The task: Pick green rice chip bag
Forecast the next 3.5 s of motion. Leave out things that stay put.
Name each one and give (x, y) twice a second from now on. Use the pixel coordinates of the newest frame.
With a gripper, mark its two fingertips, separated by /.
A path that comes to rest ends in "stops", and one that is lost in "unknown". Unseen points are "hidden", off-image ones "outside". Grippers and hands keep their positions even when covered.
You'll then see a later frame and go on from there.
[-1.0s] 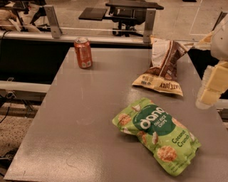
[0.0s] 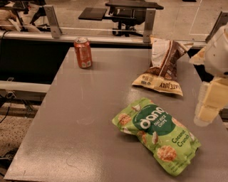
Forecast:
green rice chip bag: (157, 135) (157, 135) (157, 135) (157, 135) (157, 135) (156, 131) (157, 121) (158, 112)
robot gripper: (201, 124)/(191, 61) (193, 144)/(187, 79) (185, 160)/(183, 95) (180, 169)/(180, 110) (173, 169)/(173, 122) (171, 158)/(173, 134) (172, 143)/(174, 130) (173, 132)/(176, 122)

